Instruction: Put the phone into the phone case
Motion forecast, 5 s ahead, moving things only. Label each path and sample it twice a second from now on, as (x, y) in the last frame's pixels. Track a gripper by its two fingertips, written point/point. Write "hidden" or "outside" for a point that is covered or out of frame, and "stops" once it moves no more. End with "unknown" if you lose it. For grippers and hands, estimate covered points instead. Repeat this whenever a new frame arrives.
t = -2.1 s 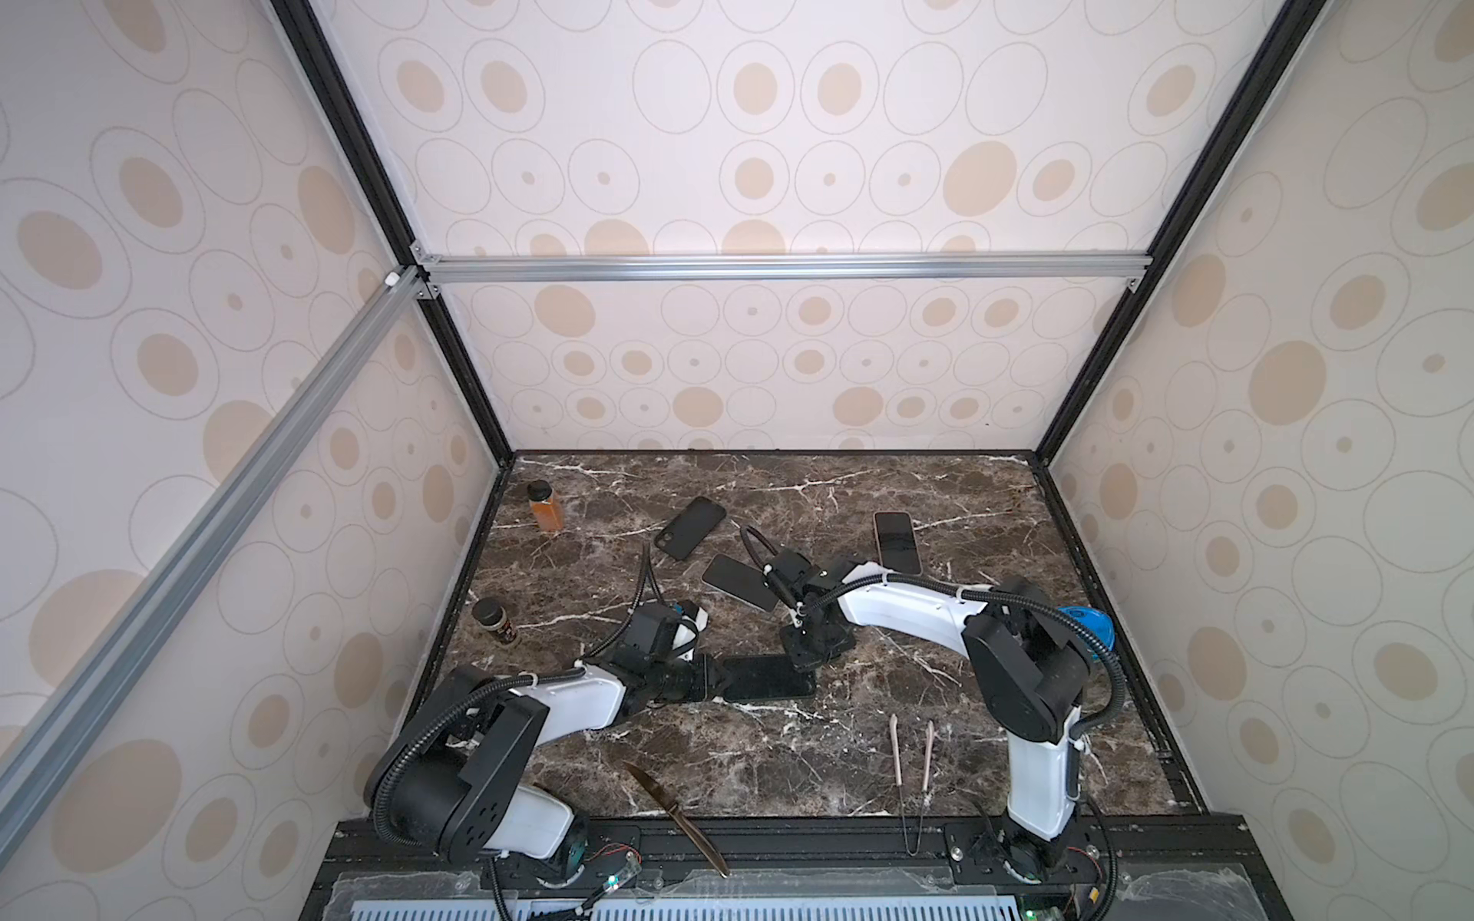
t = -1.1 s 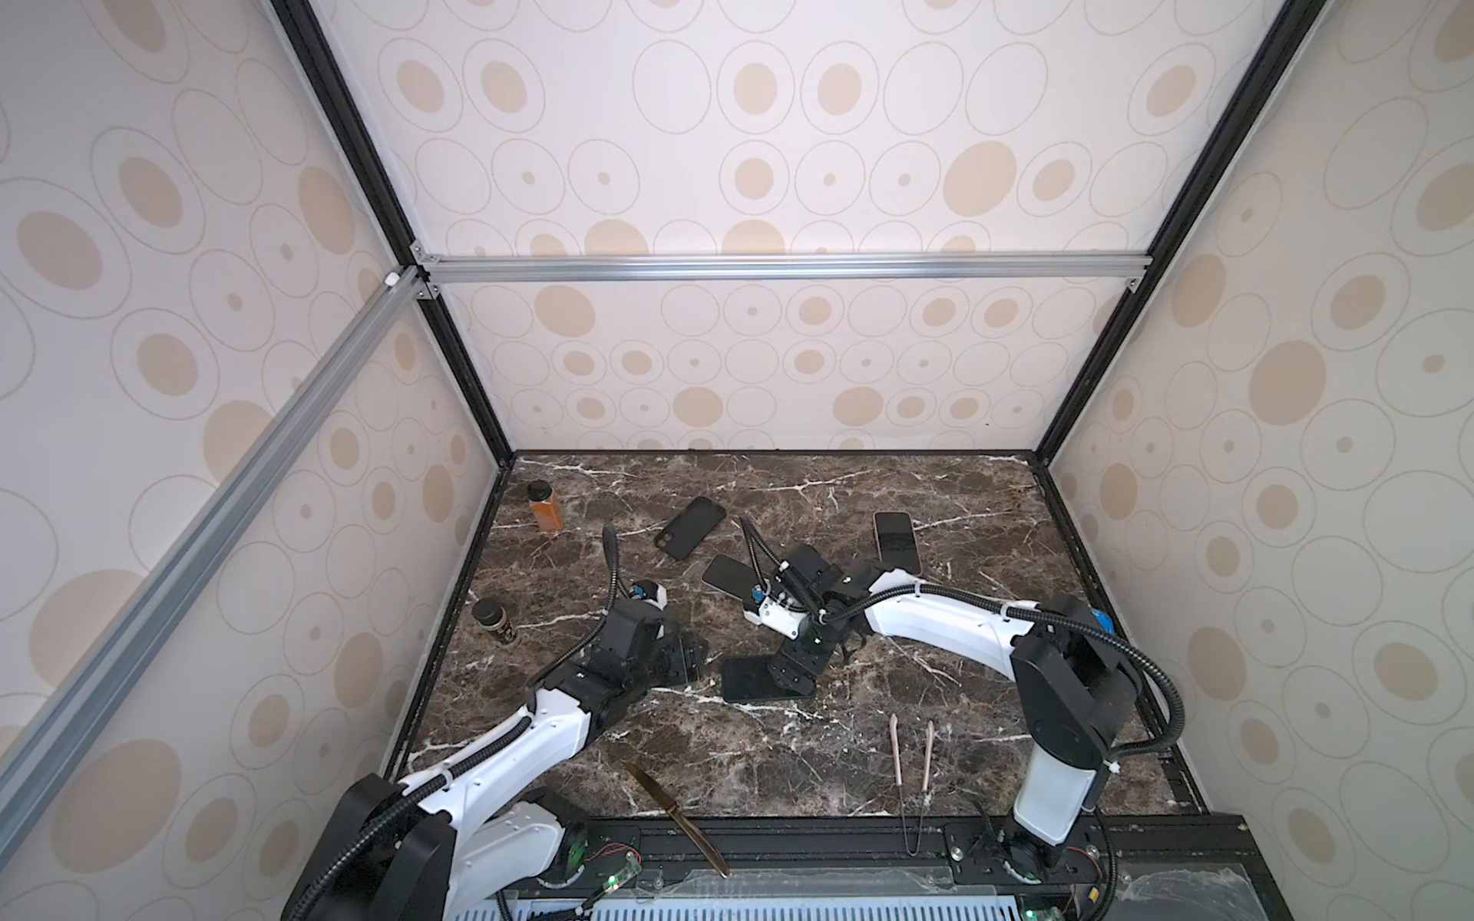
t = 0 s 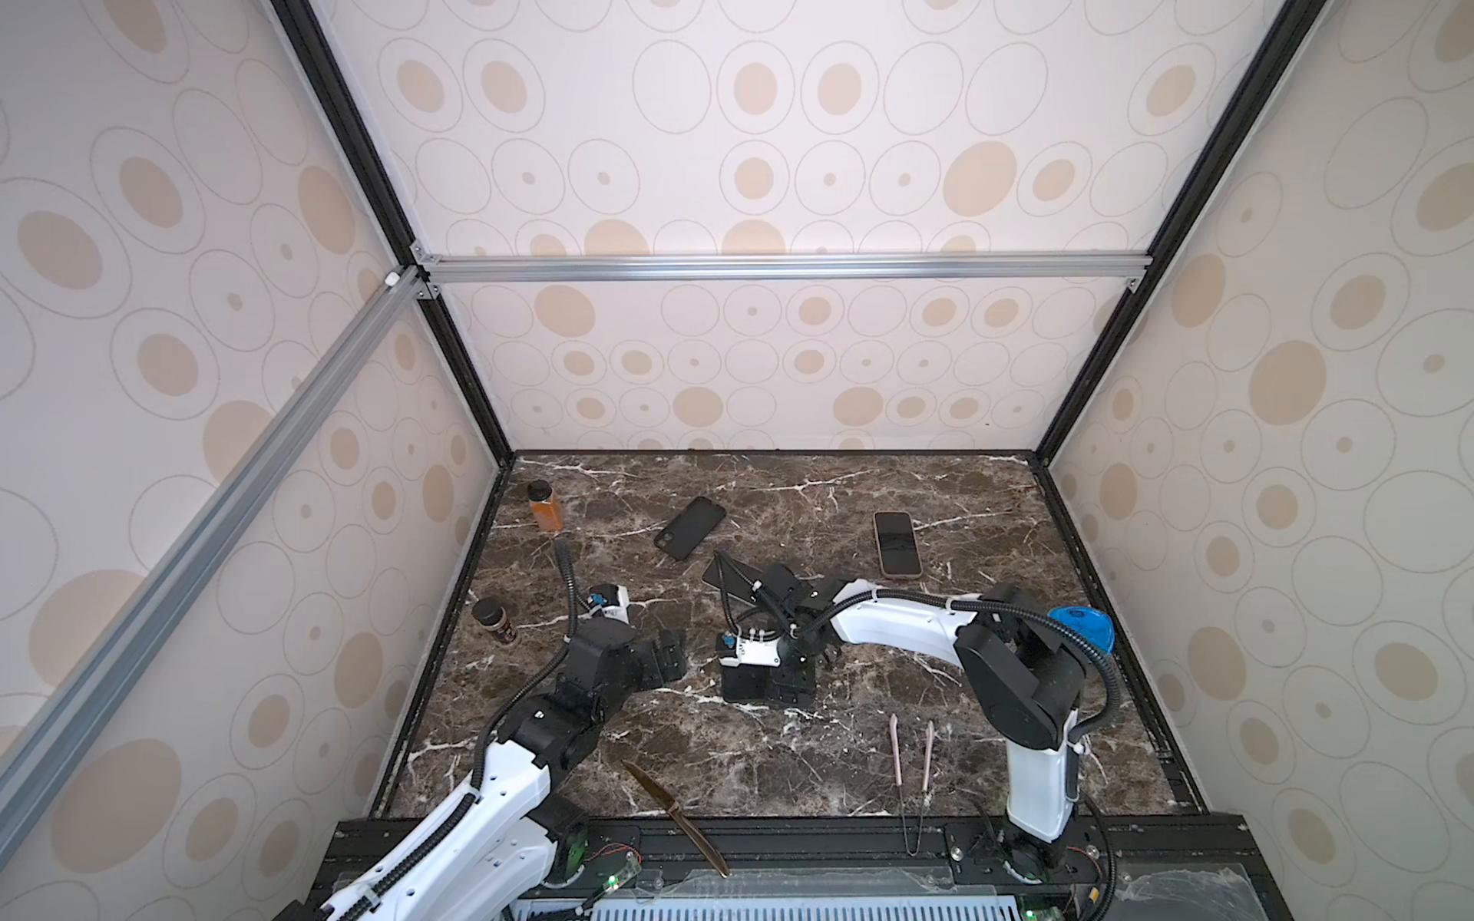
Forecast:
black phone in case: (767, 677) (767, 677) (777, 669) (817, 624) (861, 582) (896, 562) (930, 543) (938, 541) stops
right gripper: (778, 659)/(783, 702) (780, 659)/(779, 701) (791, 652)/(780, 692) (836, 613)/(812, 645) (884, 576)/(851, 600) (916, 560)/(883, 575) (949, 544)/(915, 551) (958, 542)/(921, 547) stops

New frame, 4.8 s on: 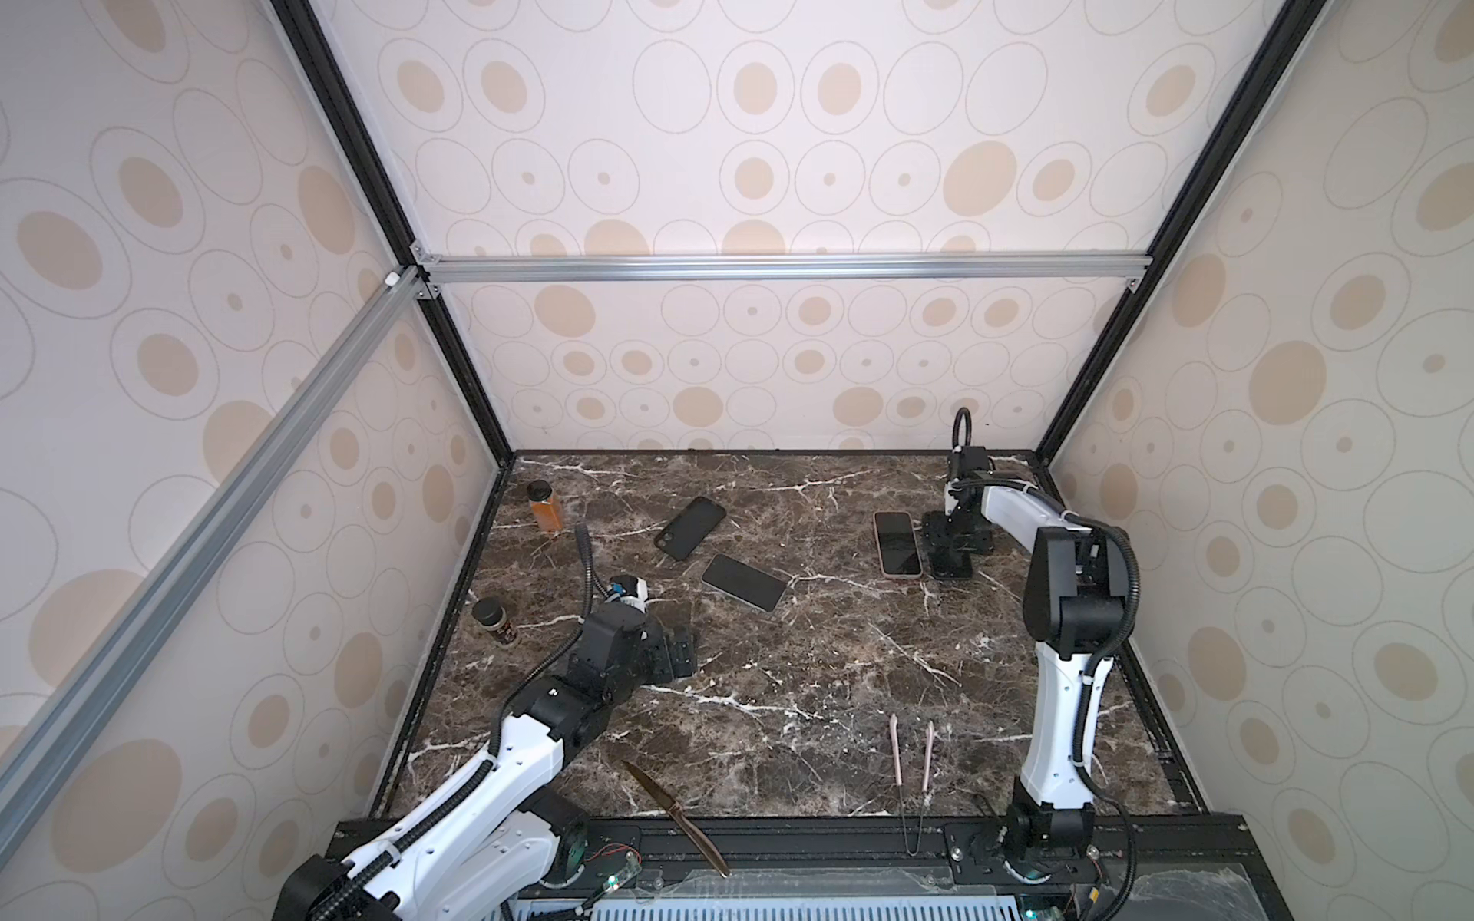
black phone case: (689, 527) (689, 527) (689, 527) (689, 527) (689, 527) (689, 527) (690, 533) (693, 542) (693, 539) (715, 585) (741, 654)
left gripper: (693, 631)/(696, 663) (693, 631)/(696, 663) (696, 631)/(698, 663) (697, 596)/(701, 624) (690, 559)/(693, 582) (684, 539)/(686, 557) (681, 537)/(683, 553) (676, 539)/(678, 555) (667, 537)/(669, 553) (686, 578)/(686, 592) (715, 645)/(713, 658)
right gripper: (967, 543)/(930, 548) (960, 541)/(926, 546) (960, 541)/(928, 546) (937, 541)/(926, 564) (907, 565)/(906, 592) (888, 583)/(889, 608) (887, 589)/(889, 615) (891, 597)/(893, 622) stops

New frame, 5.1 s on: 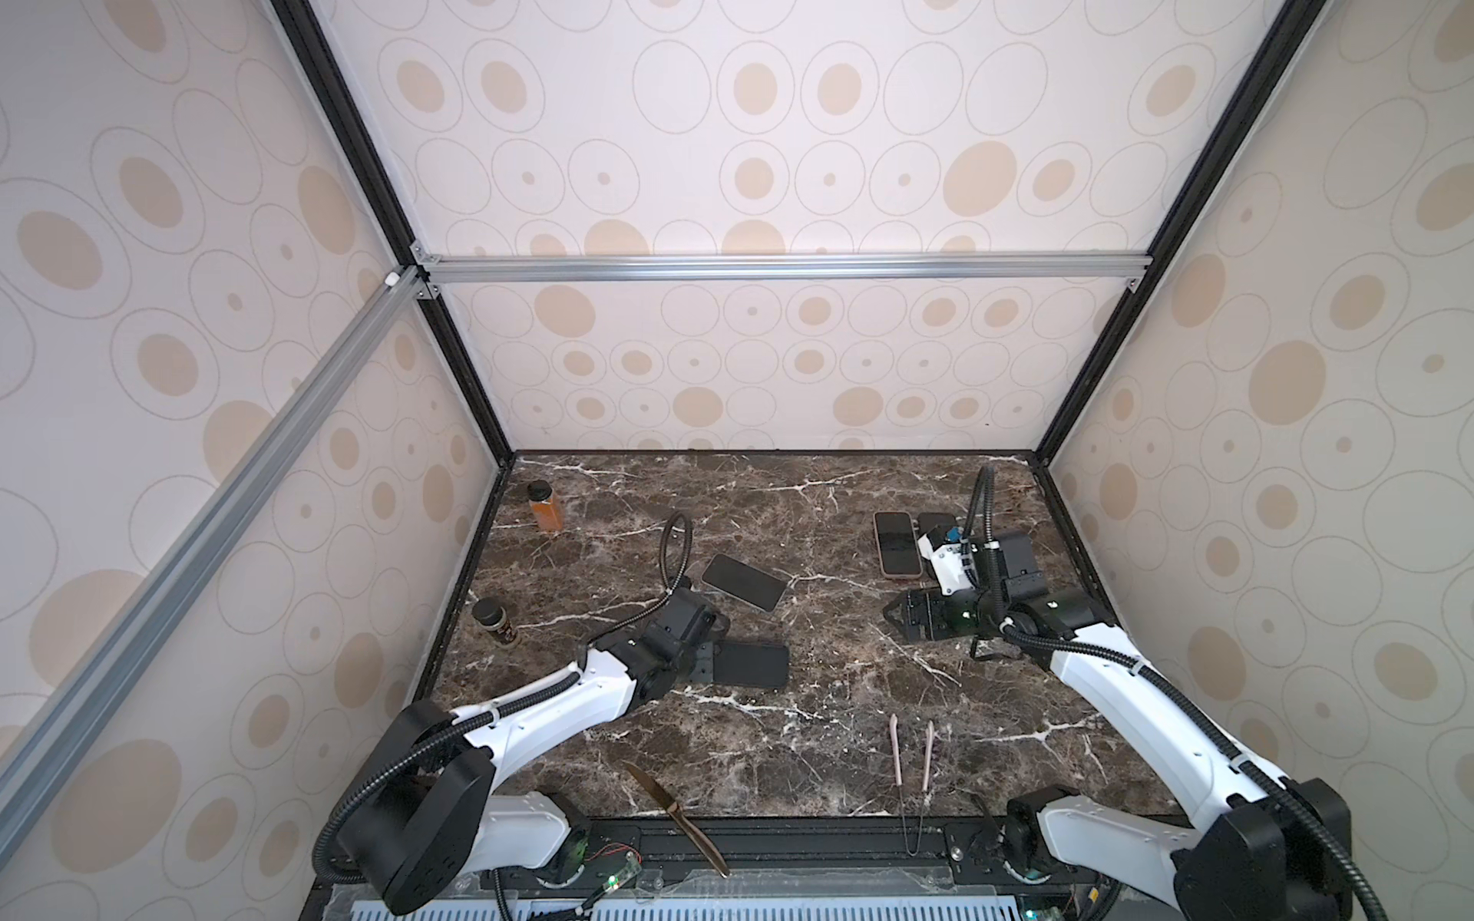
black phone case: (744, 663) (749, 676) (754, 684) stops
left gripper: (719, 654)/(716, 668) (726, 668)/(724, 682) (734, 676)/(731, 690) (742, 682)/(739, 695) (732, 677)/(728, 700) (709, 659)/(705, 688) (692, 641)/(694, 678) stops
right gripper: (884, 603)/(891, 631) (877, 611)/(889, 638) (871, 616)/(886, 644) (866, 622)/(882, 649) (845, 619)/(866, 645) (799, 585)/(820, 610) (768, 581)/(780, 609) (760, 571)/(750, 605) stops

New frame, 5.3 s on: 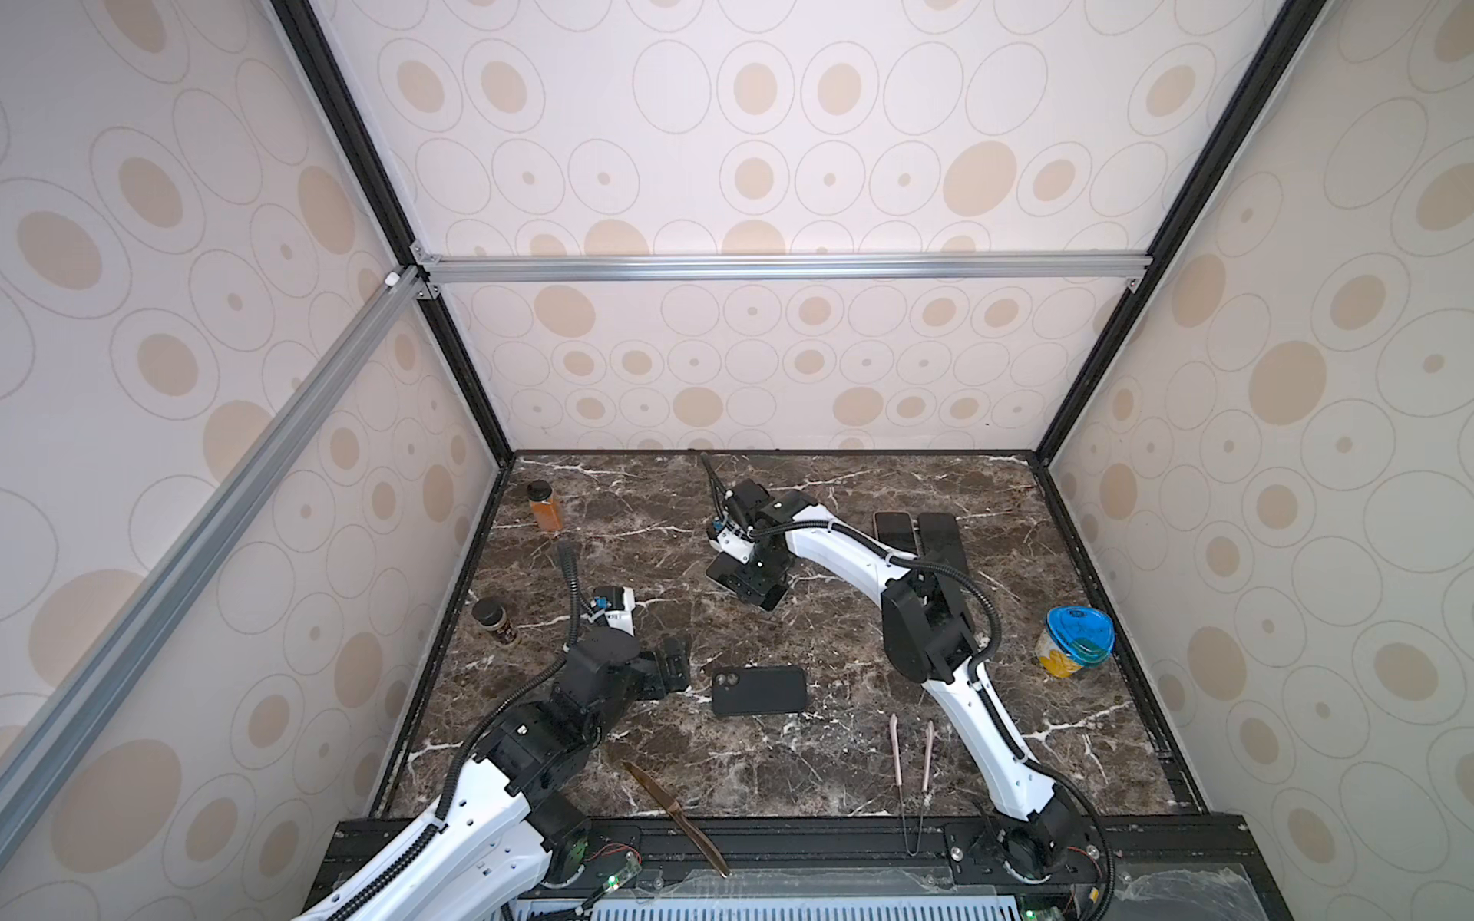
black phone with silver edge: (746, 583) (755, 587) (773, 587) (789, 594) (794, 606) (785, 615) (781, 617) (781, 617) (788, 612) (781, 587) (777, 565)
left gripper: (686, 642)/(689, 682) (691, 645)/(693, 684) (707, 637)/(705, 671) (727, 627)/(718, 658) (751, 616)/(732, 644) (762, 608)/(739, 633) (755, 606)/(746, 619) (755, 608)/(748, 617) (760, 601)/(753, 610) (746, 584)/(742, 593) (736, 568)/(735, 578)
right gripper: (762, 571)/(746, 603) (771, 575)/(755, 608) (792, 579)/(773, 609) (812, 592)/(791, 620) (820, 611)/(796, 636) (813, 622)/(788, 647) (808, 624)/(785, 652) (808, 629)/(788, 656) (815, 645)/(811, 670) (814, 614)/(818, 634) (808, 588)/(817, 603)

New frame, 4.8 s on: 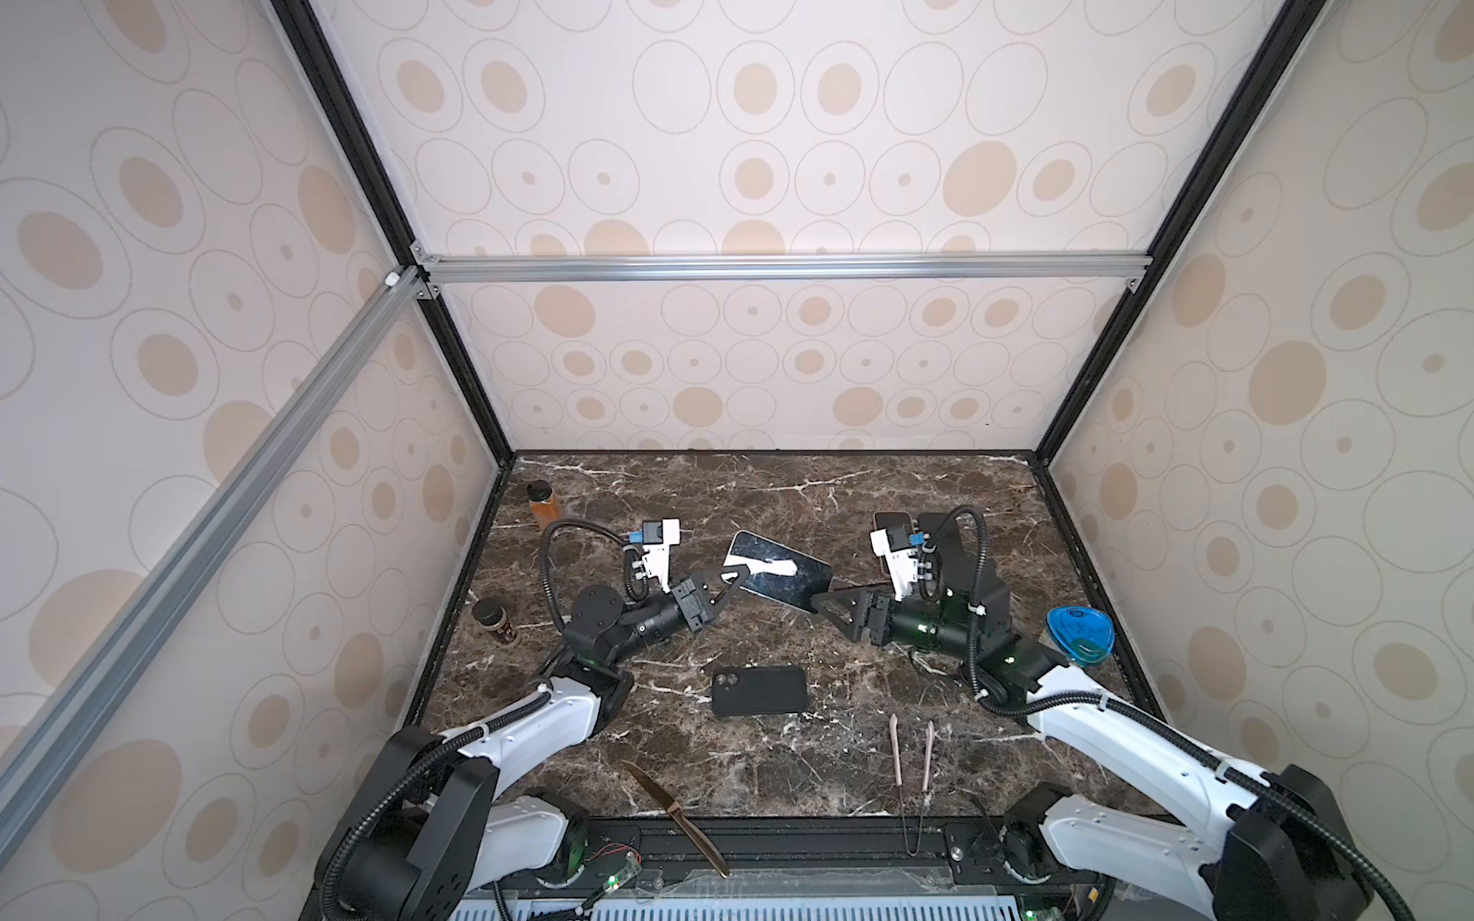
black phone with silver edge: (776, 571) (778, 557) (776, 553) (771, 555) (788, 575) (808, 618) (811, 664) (801, 671) (794, 674) (788, 677) (778, 677)
left gripper: (737, 573)/(735, 583) (735, 560)/(735, 571) (739, 553)/(737, 566) (742, 560)/(735, 578) (715, 588)/(728, 606) (702, 633)/(709, 652) (712, 665)/(709, 685) (716, 677)/(714, 696) stops
right gripper: (813, 596)/(822, 612) (801, 576)/(808, 589) (808, 569)/(815, 583) (804, 569)/(811, 580) (820, 584)/(825, 596) (832, 618)/(836, 630) (833, 653)/(835, 667) (824, 660)/(826, 674) (818, 662)/(821, 676) stops

